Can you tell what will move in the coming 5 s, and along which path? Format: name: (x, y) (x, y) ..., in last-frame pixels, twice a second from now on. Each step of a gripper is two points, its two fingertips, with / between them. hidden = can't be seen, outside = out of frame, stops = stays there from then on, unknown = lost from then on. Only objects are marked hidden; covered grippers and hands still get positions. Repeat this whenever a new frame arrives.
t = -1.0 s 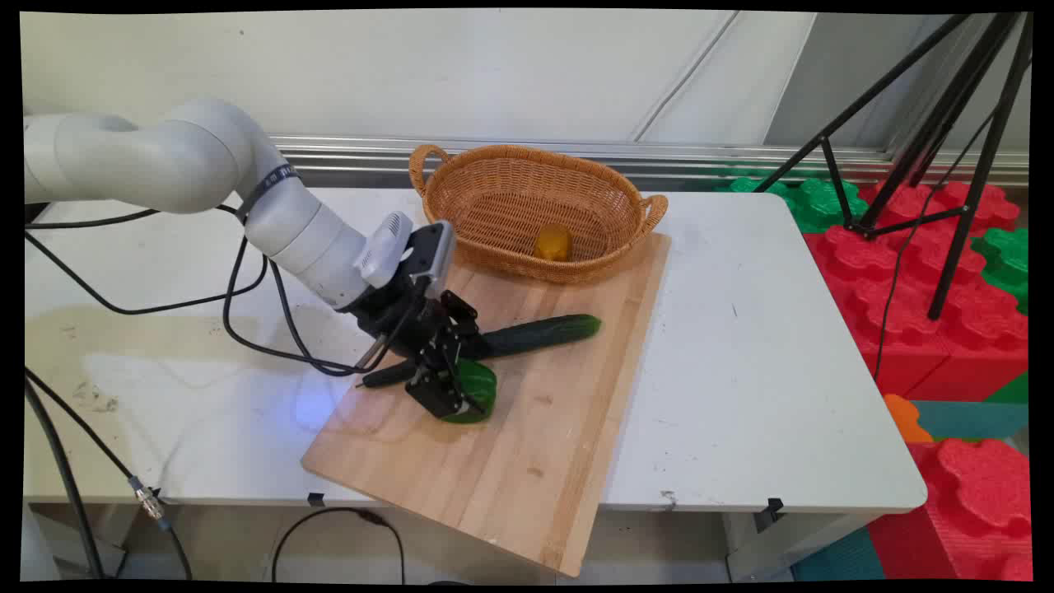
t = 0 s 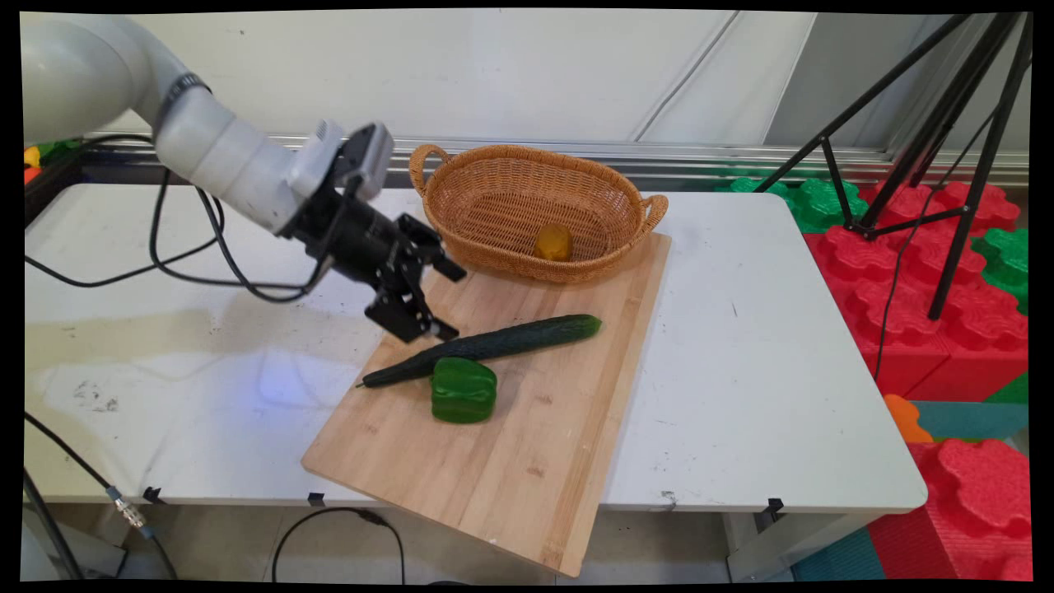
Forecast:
yellow-brown potato: (553, 245) (553, 245) (553, 245) (553, 245) (553, 245) (553, 245) (553, 245) (553, 245) (553, 245) (548, 242) (536, 231)
black robot gripper: (455, 336)/(463, 275) (453, 259)/(454, 204) (480, 222)/(473, 173) (521, 215)/(506, 172) (551, 228)/(533, 189) (572, 242)/(550, 208) (576, 248)/(553, 215) (580, 253)/(556, 221) (583, 256)/(558, 227) (579, 250)/(558, 225) (571, 237)/(553, 213)

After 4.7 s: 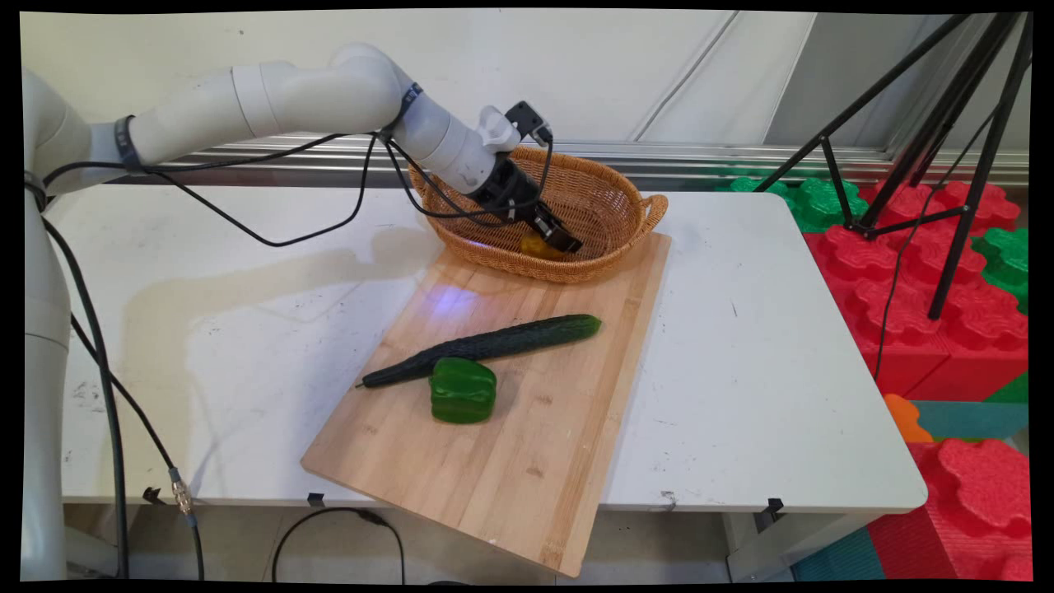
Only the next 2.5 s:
yellow-brown potato: (545, 241) (529, 223) (513, 206) (496, 192) (469, 227) (442, 262)
black robot gripper: (578, 247)/(558, 224) (564, 229)/(548, 204) (550, 210)/(537, 184) (535, 195)/(525, 167) (506, 234)/(499, 204) (477, 272)/(473, 241)

